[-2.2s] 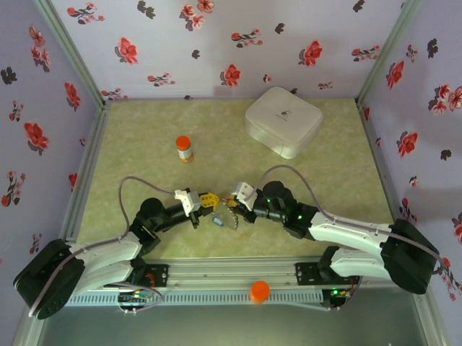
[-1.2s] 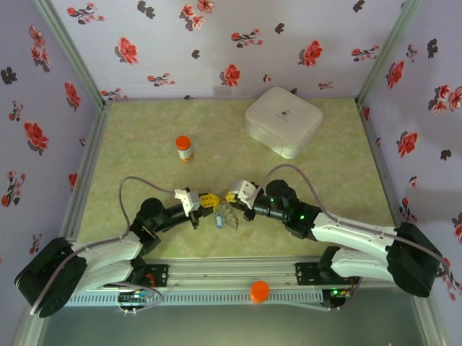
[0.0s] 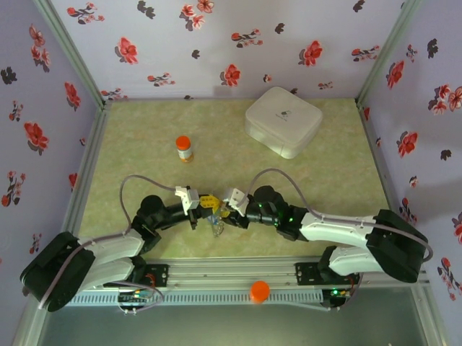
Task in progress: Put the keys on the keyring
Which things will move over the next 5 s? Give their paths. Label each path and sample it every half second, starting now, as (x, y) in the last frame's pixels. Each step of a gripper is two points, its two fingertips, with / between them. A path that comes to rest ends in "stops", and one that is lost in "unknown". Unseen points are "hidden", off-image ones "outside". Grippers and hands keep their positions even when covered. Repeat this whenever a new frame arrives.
large metal keyring plate: (218, 218) (221, 216) (224, 217) (228, 218) (219, 212) (208, 205) (218, 208) (225, 210) stops
key with blue tag: (214, 224) (219, 221) (221, 222) (222, 224) (218, 220) (211, 212) (206, 208) stops
key with green tag: (212, 219) (219, 218) (220, 218) (221, 218) (215, 213) (206, 205) (204, 195) (203, 189) stops
robot's left gripper: (220, 202)/(220, 202) (222, 202)/(222, 203) (222, 201)/(222, 202) (223, 203)/(223, 203) (201, 180)/(215, 204) (149, 171)/(177, 177) (158, 175)/(185, 181) (165, 172)/(190, 178) (175, 174)/(199, 181) (197, 190)/(217, 195) (200, 193)/(220, 196)
robot's right gripper: (219, 212)/(223, 203) (223, 209)/(226, 201) (226, 203)/(226, 202) (230, 203)/(230, 202) (230, 200)/(230, 199) (205, 189)/(206, 188) (233, 202)/(233, 201) (253, 208)/(253, 207) (247, 198)/(252, 189) (246, 202)/(253, 203) (241, 229)/(248, 232)

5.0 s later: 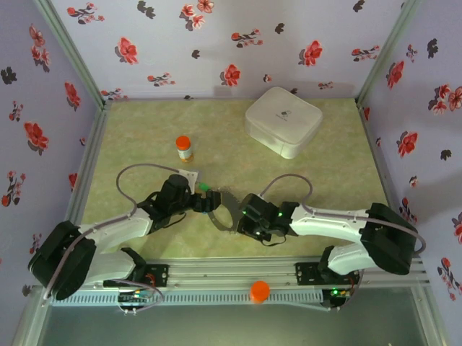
robot's left gripper: (200, 193)/(220, 196) (199, 190)/(219, 193) (199, 189)/(219, 192) (198, 186)/(218, 190) (195, 182)/(215, 189) (195, 183)/(215, 191) (195, 184)/(215, 191) (194, 183)/(215, 190) (184, 183)/(206, 187) stops
robot's right gripper: (241, 229)/(248, 232) (240, 231)/(244, 233) (247, 230)/(248, 230) (254, 215)/(254, 215) (248, 218)/(248, 218) (248, 227)/(248, 227) (249, 226)/(256, 224) (242, 221)/(252, 220) (233, 226)/(243, 225) (236, 228)/(242, 227) (239, 229)/(243, 228)

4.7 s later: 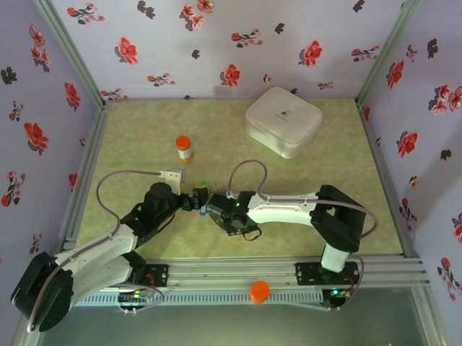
large metal keyring plate: (227, 210) (227, 210) (227, 210) (228, 204) (228, 198) (227, 199) (225, 210) (225, 213) (223, 215) stops
key with blue tag: (203, 209) (203, 209) (203, 209) (204, 208) (205, 207) (205, 206) (206, 220) (213, 233) (216, 240) stops
key with green tag: (206, 186) (206, 186) (206, 186) (206, 191) (206, 196) (206, 200) (216, 213) (219, 229) (218, 235) stops
robot's left gripper: (183, 183)/(205, 187) (183, 183)/(205, 187) (183, 183)/(205, 187) (182, 183)/(204, 187) (186, 175)/(207, 183) (197, 169)/(212, 185) (201, 170)/(210, 184) (208, 186)/(213, 200) (216, 195)/(218, 205) (219, 200)/(220, 207) (220, 205)/(220, 206)
robot's right gripper: (237, 227)/(242, 227) (240, 229)/(243, 229) (242, 228)/(243, 228) (242, 226)/(243, 226) (239, 207)/(239, 206) (237, 198)/(237, 197) (232, 198)/(232, 198) (227, 198)/(227, 197) (224, 203)/(224, 202) (221, 204)/(221, 203) (219, 205)/(220, 202)

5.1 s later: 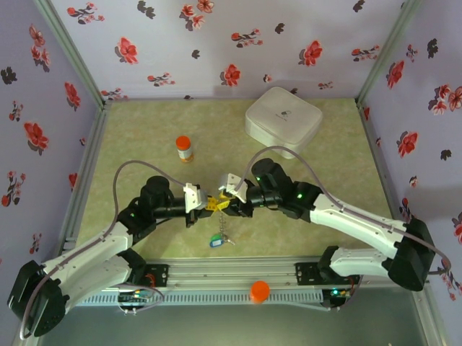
large metal keyring plate: (222, 215) (220, 215) (221, 215) (220, 215) (220, 215) (217, 211) (203, 196) (178, 170) (150, 170) (133, 170) (134, 171)
key with blue tag: (217, 242) (215, 242) (216, 242) (215, 243) (215, 243) (216, 238) (211, 221) (194, 197) (173, 188) (158, 184) (154, 188)
key with green tag: (219, 238) (218, 237) (218, 238) (218, 238) (218, 238) (217, 234) (210, 220) (193, 201) (169, 188) (154, 182) (151, 186)
robot's left gripper: (220, 206)/(220, 206) (219, 205)/(220, 206) (220, 206)/(220, 206) (219, 206)/(219, 207) (219, 207)/(219, 207) (217, 203)/(217, 204) (195, 188)/(195, 189) (170, 154)/(170, 155) (129, 154)/(130, 154) (122, 158)/(123, 158) (122, 159)/(122, 158)
robot's right gripper: (219, 206)/(220, 198) (224, 207)/(224, 201) (223, 206)/(223, 205) (222, 207)/(222, 206) (221, 207)/(221, 207) (226, 209)/(227, 199) (233, 189)/(239, 178) (217, 193)/(222, 185) (174, 213)/(180, 205) (161, 217)/(167, 210) (162, 215)/(163, 214)

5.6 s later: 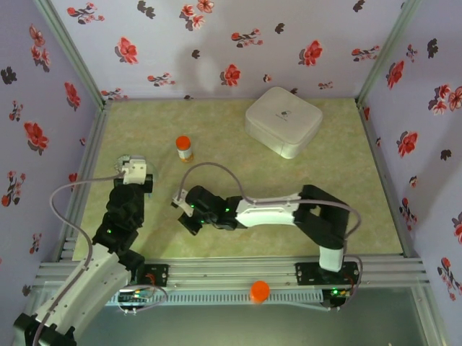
large metal keyring plate: (135, 172) (169, 184) (197, 195) (201, 195) (200, 197) (200, 196) (200, 196) (201, 196) (203, 198) (207, 202) (211, 206)
key with blue tag: (149, 193) (177, 210) (202, 223) (210, 217) (211, 222) (211, 222) (212, 222) (212, 222) (212, 223) (213, 226) (215, 231)
key with green tag: (148, 190) (176, 208) (202, 222) (214, 218) (213, 220) (214, 218) (214, 218) (214, 218) (214, 218) (215, 222) (219, 229)
key with pale mint tag: hidden hidden (236, 217) (233, 230) (232, 226) (235, 228) (235, 228) (235, 228) (236, 216) (233, 204) (223, 200)
robot's left gripper: (134, 159)/(135, 159) (176, 167)/(176, 167) (194, 178)/(195, 179) (197, 181)/(197, 182) (197, 183)/(197, 183) (197, 183)/(197, 184) (197, 183)/(197, 184) (197, 183)/(197, 184) (198, 185)/(198, 185) (202, 188)/(202, 189) (209, 194)/(210, 195)
robot's right gripper: (181, 219)/(181, 218) (227, 216)/(227, 215) (237, 213)/(237, 212) (236, 221)/(236, 220) (236, 217)/(236, 217) (237, 220)/(241, 219) (236, 219)/(239, 219) (238, 220)/(238, 220) (239, 210)/(240, 210) (238, 197)/(238, 196) (221, 194)/(221, 194)

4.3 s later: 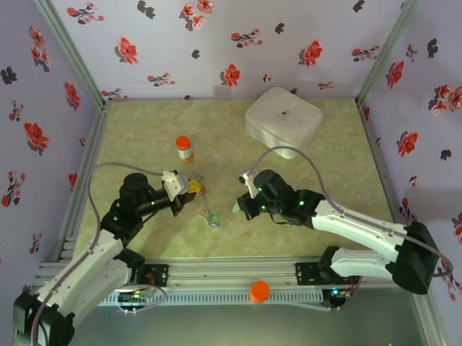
large metal keyring plate: (205, 199) (210, 205) (213, 207) (213, 207) (213, 207) (213, 207) (213, 207) stops
key with blue tag: (213, 223) (214, 230) (217, 233) (215, 233) (215, 234) (215, 234) (215, 234) (215, 233) (215, 232) (214, 230) (213, 227)
key with green tag: (214, 218) (217, 229) (224, 230) (222, 230) (222, 231) (222, 231) (222, 231) (222, 230) (221, 230) stops
key with pale mint tag: (236, 207) (228, 200) (215, 198) (216, 198) (215, 198) (214, 197) (214, 196) (213, 195) (215, 195) (221, 195) (226, 196)
robot's left gripper: (201, 186)/(201, 187) (207, 193)/(207, 194) (211, 194)/(211, 195) (211, 194)/(211, 195) (211, 195)/(211, 195) (211, 194)/(211, 195) (210, 194)/(211, 194) (210, 192)/(210, 192) stops
robot's right gripper: (239, 200)/(239, 200) (229, 194)/(229, 194) (214, 195)/(214, 195) (214, 193)/(214, 193) (214, 194)/(214, 193) (212, 192)/(212, 191) (214, 190)/(214, 190) (215, 188)/(215, 188) (214, 188)/(215, 188) (214, 189)/(216, 187) (222, 191)/(228, 185)

